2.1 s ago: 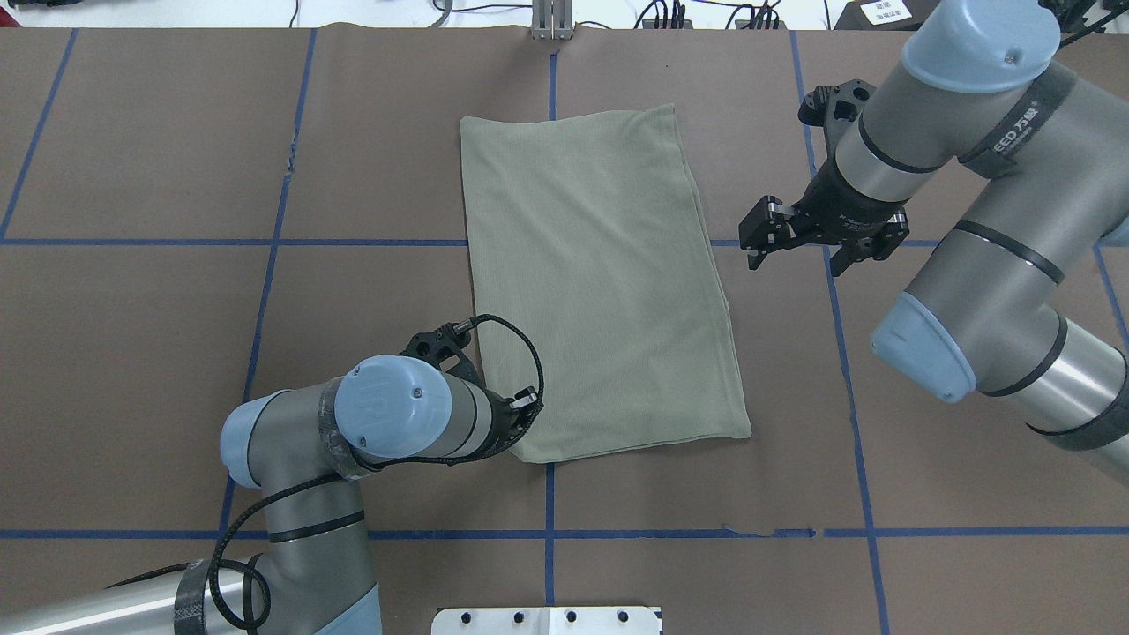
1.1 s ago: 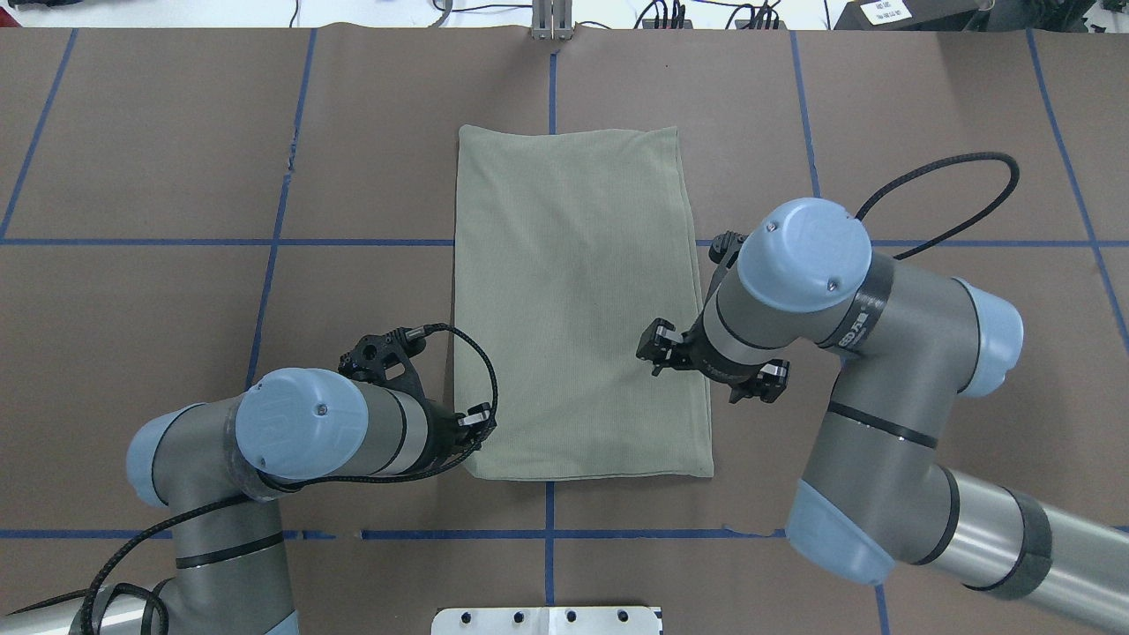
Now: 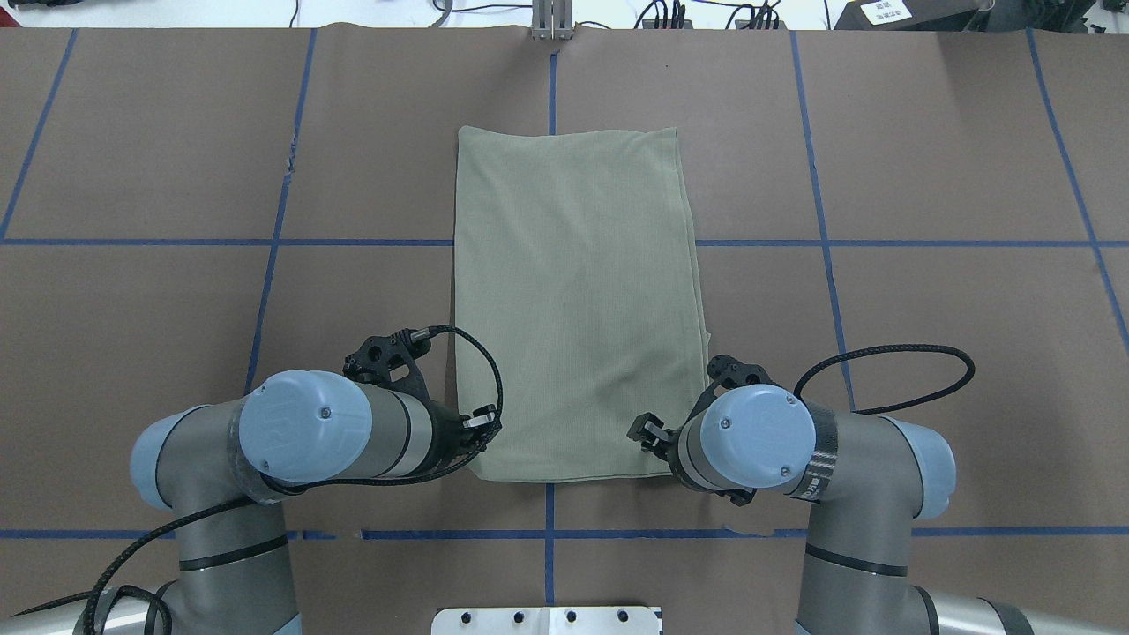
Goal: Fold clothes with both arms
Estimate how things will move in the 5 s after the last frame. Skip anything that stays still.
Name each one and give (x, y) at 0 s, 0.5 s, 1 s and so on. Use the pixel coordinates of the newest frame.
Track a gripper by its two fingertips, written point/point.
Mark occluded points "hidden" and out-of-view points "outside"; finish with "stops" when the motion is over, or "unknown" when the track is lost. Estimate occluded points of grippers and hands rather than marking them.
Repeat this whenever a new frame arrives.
olive green garment: (580, 307) (580, 307) (580, 307) (579, 307) (579, 307) (576, 331) (572, 364) (567, 389) (563, 349) (564, 333) (565, 316)
robot's left gripper: (475, 444)/(480, 442) (474, 444)/(479, 442) (474, 444)/(479, 442) (474, 444)/(478, 442) (474, 446)/(479, 443) (475, 446)/(480, 444) (491, 478)/(496, 476) (476, 531)/(481, 529) (481, 451)/(487, 449) (486, 315)/(491, 312) (482, 274)/(486, 272)
robot's right gripper: (650, 446)/(709, 482) (648, 448)/(707, 484) (636, 446)/(694, 482) (637, 441)/(688, 473) (656, 449)/(664, 454) (652, 440)/(655, 442) (660, 457)/(664, 459) (662, 508)/(665, 511) (670, 414)/(673, 417) (657, 305)/(660, 308) (645, 244)/(647, 247)

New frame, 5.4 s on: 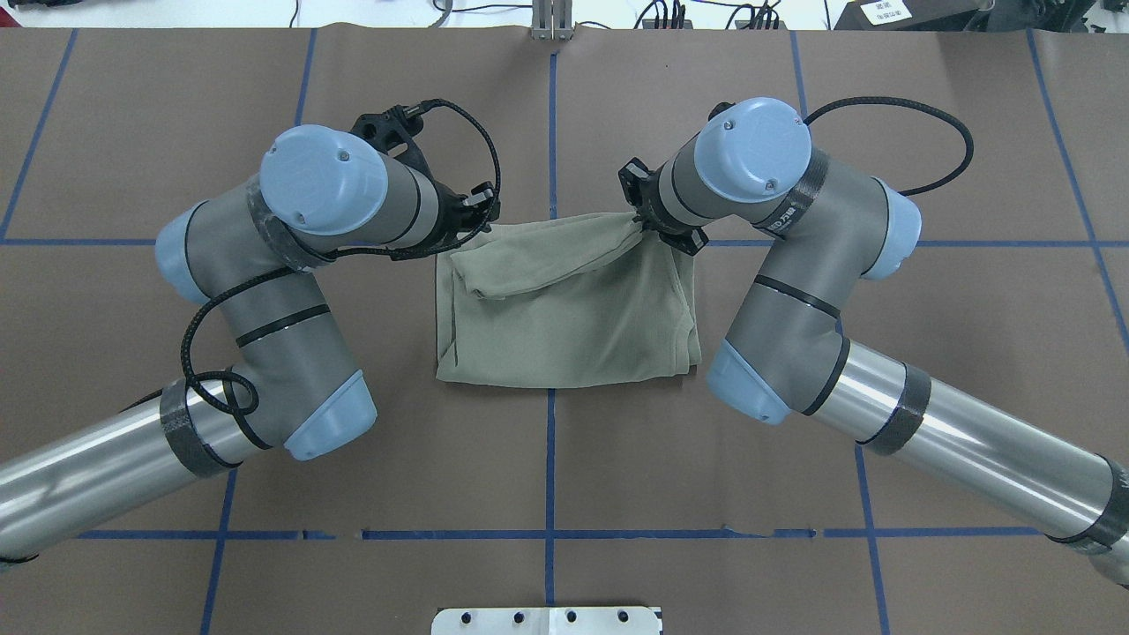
robot's left gripper: (457, 236)/(481, 224) (391, 186)/(452, 160) (324, 141)/(389, 124) (244, 104)/(312, 96) (232, 106)/(300, 99) (231, 107)/(299, 100) (227, 105)/(295, 98) (225, 103)/(294, 97) stops
robot's right gripper: (640, 217)/(645, 223) (620, 179)/(652, 217) (589, 200)/(642, 243) (549, 284)/(616, 293) (522, 327)/(588, 321) (514, 310)/(577, 304) (500, 268)/(562, 264) (493, 197)/(554, 196) (483, 170)/(547, 173) (506, 231)/(569, 235) (521, 259)/(583, 262)

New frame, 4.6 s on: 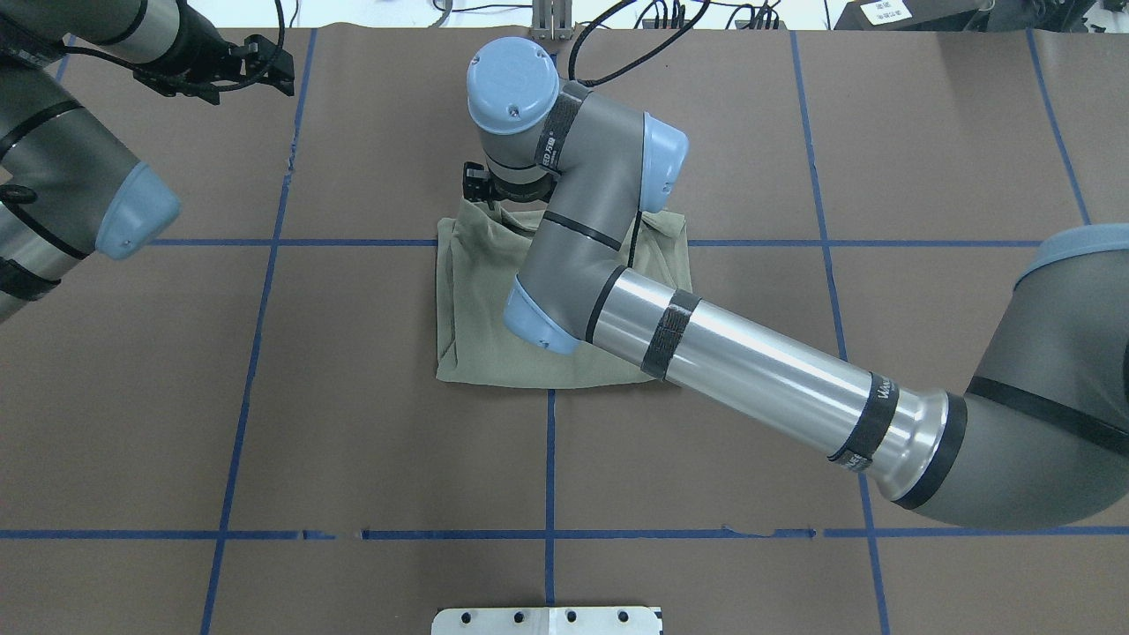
robot's left gripper: (221, 97)/(289, 90) (221, 97)/(289, 90) (223, 96)/(292, 89) (226, 95)/(294, 87) (225, 93)/(293, 87) (168, 66)/(237, 73) outside/(59, 59) outside outside outside outside
robot's right gripper: (509, 239)/(572, 242) (522, 258)/(584, 261) (534, 232)/(594, 236) (553, 193)/(612, 198) (574, 149)/(634, 155) (695, 112)/(758, 118) (943, 80)/(1006, 89) outside outside outside outside

